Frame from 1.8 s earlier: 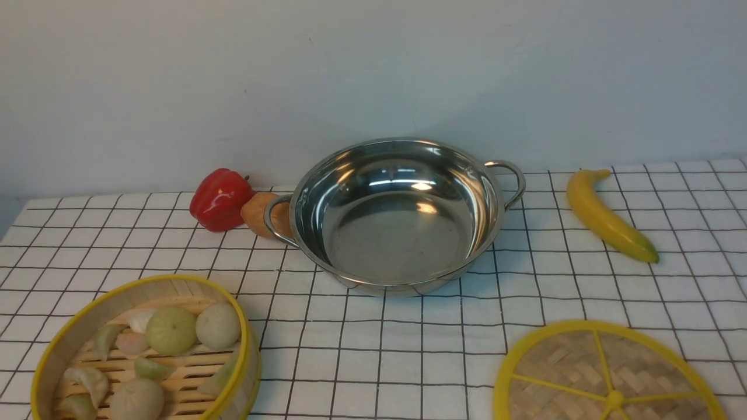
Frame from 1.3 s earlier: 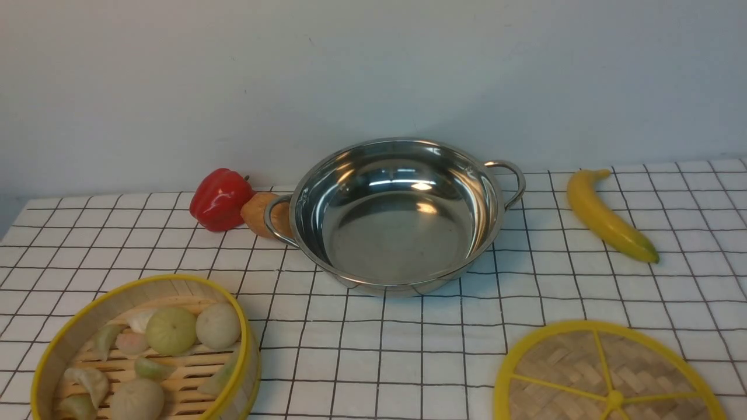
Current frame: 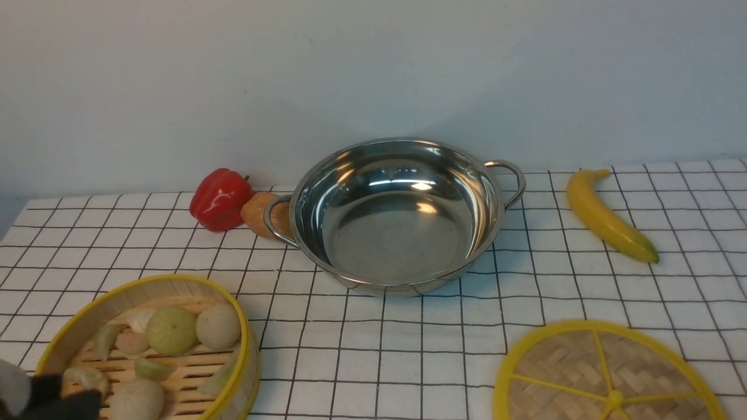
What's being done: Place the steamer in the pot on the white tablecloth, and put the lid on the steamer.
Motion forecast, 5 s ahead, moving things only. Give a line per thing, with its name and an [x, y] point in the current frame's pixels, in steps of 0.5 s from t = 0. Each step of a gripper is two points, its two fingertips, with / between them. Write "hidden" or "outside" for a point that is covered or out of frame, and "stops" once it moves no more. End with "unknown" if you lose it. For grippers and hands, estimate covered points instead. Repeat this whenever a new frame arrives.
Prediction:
bamboo steamer with buns: [146, 363] [146, 363] [146, 363] [146, 363] [145, 363] [129, 358] [118, 295] [176, 228] [313, 146] [364, 161] [378, 179]
robot's left gripper: [58, 387]/[89, 400] [113, 414]/outside [163, 412]/outside outside outside outside [161, 364]/[163, 366] [188, 308]/[189, 310] [315, 221]/[315, 224] [373, 215]/[373, 217] [389, 240]/[389, 242]

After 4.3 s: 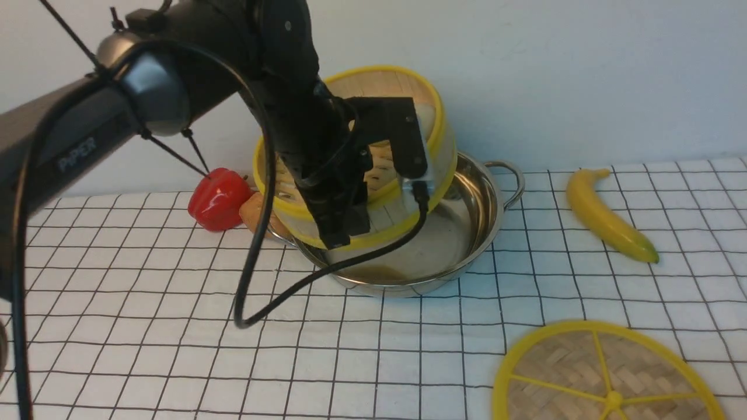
bamboo steamer with buns: [356, 157] [376, 167] [381, 198] [384, 207] [388, 215] stops
robot's left gripper: [357, 224]/[357, 227] [385, 226]/[385, 228] [392, 251]/[393, 253] [394, 260]/[396, 266] [399, 228]/[411, 257] outside/[362, 23] outside outside/[112, 1] outside outside outside

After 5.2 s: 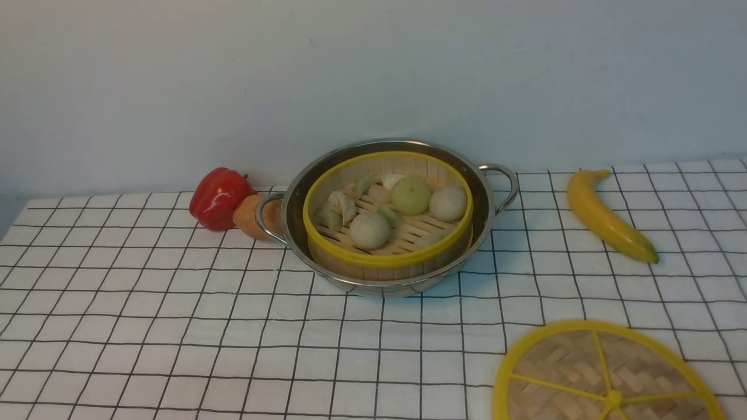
yellow-rimmed woven lid: [610, 399] [610, 399] [610, 399] [610, 399] [610, 399] [613, 398] [626, 391] [503, 174] [417, 131] [398, 163] [391, 184]
robot's right gripper: outside outside outside [636, 323]/[653, 312] [618, 389]/[632, 369] [607, 405]/[622, 387] [622, 397]/[632, 385] [524, 157]/[533, 144] [428, 117]/[435, 106] [406, 159]/[410, 147] [395, 167]/[398, 155]

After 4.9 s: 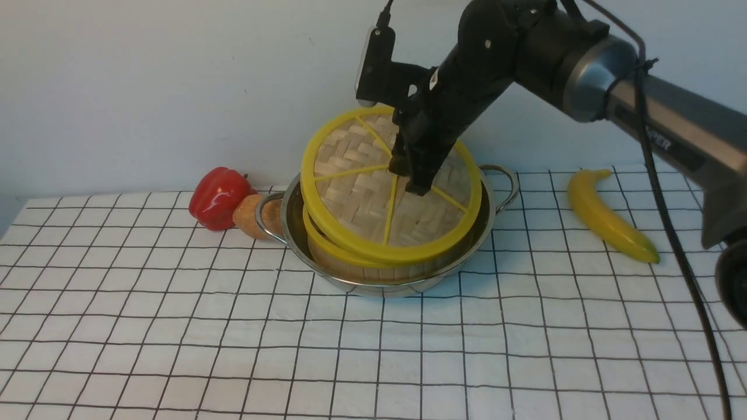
yellow-rimmed woven lid: [392, 184] [388, 183] [389, 192] [389, 195] [389, 204] stops
robot's right gripper: [396, 169]/[399, 157] [389, 164]/[391, 152] [387, 171]/[389, 159] [388, 170]/[389, 157] [387, 165]/[389, 141] [385, 167]/[388, 143] [383, 177]/[386, 154] [390, 148]/[393, 123] [388, 169]/[391, 145] [410, 108]/[415, 82] outside

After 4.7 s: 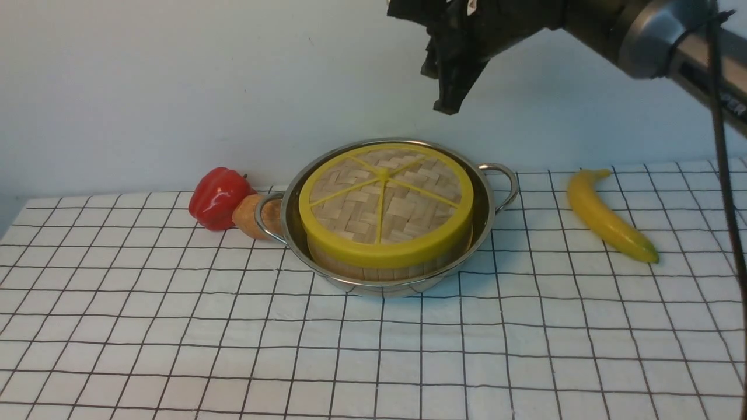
robot's right gripper: [431, 73]/[437, 53] outside outside outside outside outside outside outside stops

